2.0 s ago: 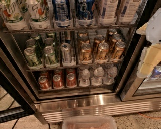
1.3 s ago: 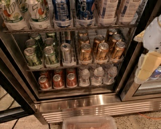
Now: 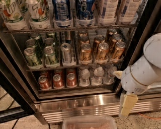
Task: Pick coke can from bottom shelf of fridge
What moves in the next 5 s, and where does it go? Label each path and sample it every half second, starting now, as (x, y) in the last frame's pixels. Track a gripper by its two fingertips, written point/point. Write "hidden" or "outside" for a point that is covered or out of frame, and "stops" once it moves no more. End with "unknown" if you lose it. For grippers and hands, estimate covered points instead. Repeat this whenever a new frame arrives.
robot gripper with yellow fingers: (121, 117)/(113, 73) (115, 119)/(108, 77) (101, 122)/(99, 82) (88, 124)/(90, 87) (80, 124)/(85, 89) (77, 126)/(83, 91) (68, 124)/(77, 91) (60, 121)/(72, 91) (53, 120)/(70, 92) (49, 116)/(70, 91) (49, 112)/(71, 90)

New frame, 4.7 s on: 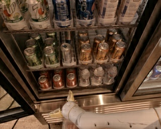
robot gripper with yellow fingers: (48, 114)/(70, 90) (49, 111)/(72, 89) (50, 108)/(74, 88) (51, 105)/(74, 86) (52, 101)/(70, 85) (51, 98)/(67, 84) (50, 98)/(66, 84) (49, 95)/(64, 83) (49, 92)/(63, 83) (50, 91)/(63, 82) (51, 89)/(64, 81)

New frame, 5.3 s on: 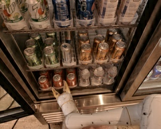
red coke can: (58, 81) (58, 81) (58, 81) (58, 81) (58, 81) (58, 80) (58, 80) (57, 79) (56, 78) (57, 78) (66, 82)
red coke can: (59, 74) (59, 74) (59, 74) (59, 74) (59, 73) (59, 73) (59, 73) (59, 73) (59, 74) (58, 76) (58, 81)
robot gripper with yellow fingers: (52, 88)/(64, 81) (53, 86)/(63, 80) (53, 85)/(63, 79) (52, 83)/(63, 78) (52, 82)/(63, 77) (52, 81)/(63, 76) (52, 81)/(63, 76) (51, 81)/(62, 75) (50, 81)/(61, 74) (52, 82)/(63, 75) (61, 87)/(71, 78)

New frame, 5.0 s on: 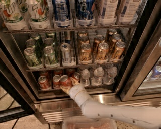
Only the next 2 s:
red coke can: (66, 82) (75, 78) (78, 76) (76, 78) (75, 79)
robot gripper with yellow fingers: (61, 87)/(71, 78) (69, 83)/(80, 74) (73, 81)/(84, 73) (71, 84)/(81, 75) (70, 85)/(80, 76)

